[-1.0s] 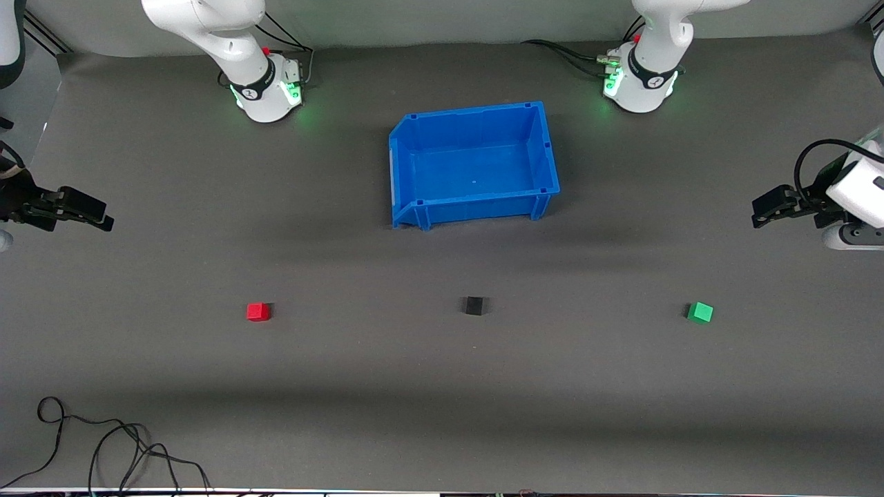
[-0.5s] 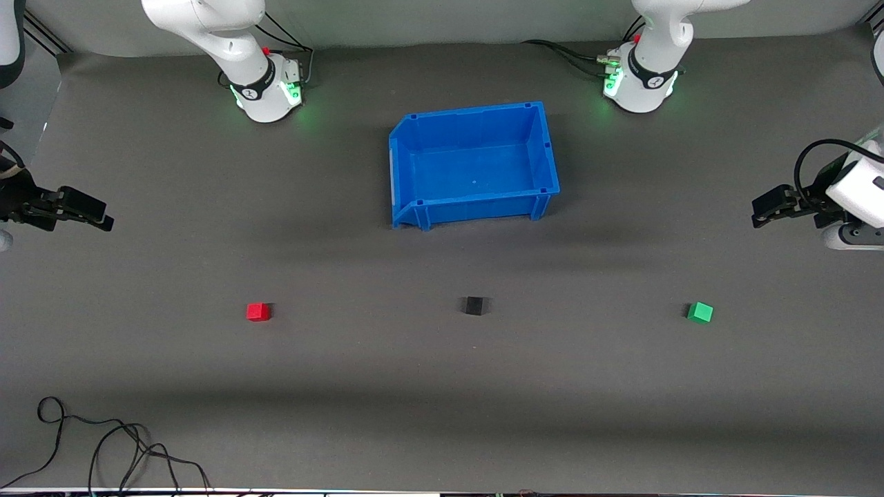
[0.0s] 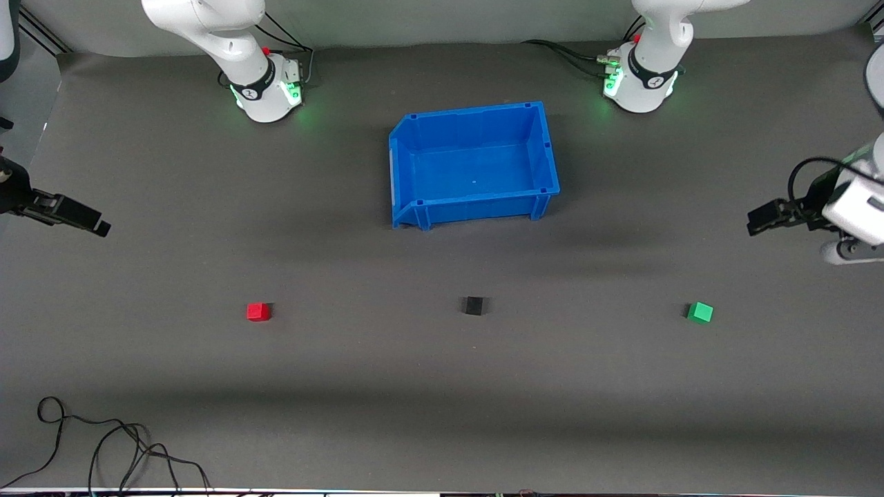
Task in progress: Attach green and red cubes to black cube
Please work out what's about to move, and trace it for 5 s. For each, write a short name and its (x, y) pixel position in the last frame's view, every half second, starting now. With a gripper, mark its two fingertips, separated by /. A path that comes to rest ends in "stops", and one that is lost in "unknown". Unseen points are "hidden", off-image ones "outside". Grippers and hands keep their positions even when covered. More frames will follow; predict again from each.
red cube: (258, 312) (258, 312) (258, 312) (258, 312) (258, 312) (258, 312) (259, 314) (260, 316) (261, 319) (298, 318) (372, 313)
green cube: (700, 312) (700, 312) (700, 312) (700, 312) (699, 315) (694, 313) (693, 313) (693, 315) (694, 317) (655, 318) (575, 313)
robot's left gripper: (751, 231)/(805, 226) (727, 270)/(770, 255) (714, 308)/(739, 279) (714, 328)/(722, 295) (703, 329)/(708, 310) (708, 324)/(708, 323) (701, 329)/(706, 307) (687, 328)/(694, 307) (690, 321)/(696, 308) (666, 333)/(667, 317) (573, 318)/(572, 302)
robot's right gripper: (58, 221)/(106, 231) (105, 213)/(122, 254) (172, 252)/(173, 294) (234, 280)/(230, 317) (250, 292)/(246, 328) (255, 299)/(253, 324) (255, 308)/(253, 323) (257, 312)/(256, 327) (257, 312)/(256, 327) (288, 313)/(287, 330) (370, 307)/(370, 324)

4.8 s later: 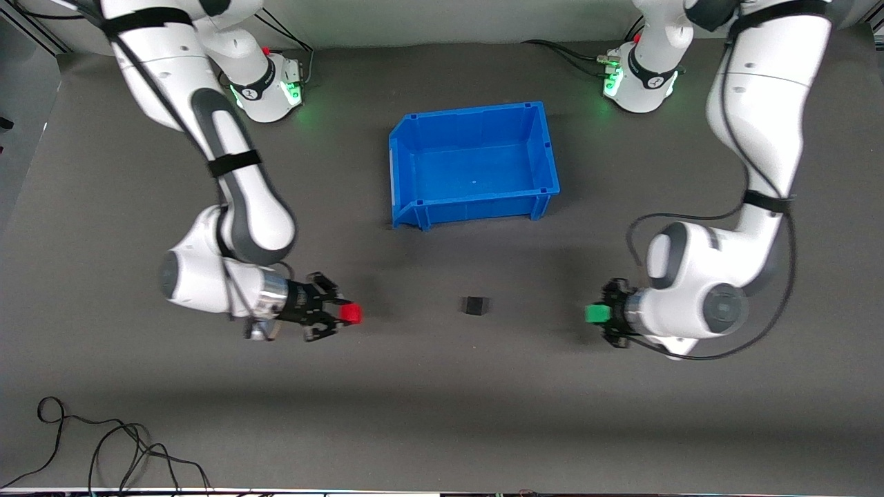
red cube: (351, 313) (413, 311) (441, 303) (454, 298) stops
green cube: (597, 313) (532, 312) (500, 305) (490, 301) stops
robot's left gripper: (598, 322)/(598, 306) (531, 320)/(530, 305) (500, 314)/(499, 300) (492, 309)/(492, 295) (498, 323)/(496, 288) (554, 330)/(557, 290) (664, 296)/(688, 263) (760, 238)/(804, 224) (766, 229)/(819, 223) (761, 211)/(818, 206) (762, 204)/(821, 200)
robot's right gripper: (346, 306)/(346, 323) (412, 306)/(412, 321) (441, 297)/(440, 312) (455, 292)/(453, 307) (459, 294)/(457, 308) (457, 293)/(456, 325) (399, 277)/(414, 315) (252, 248)/(288, 278) (118, 235)/(166, 248) (51, 238)/(107, 235) (53, 234)/(108, 231)

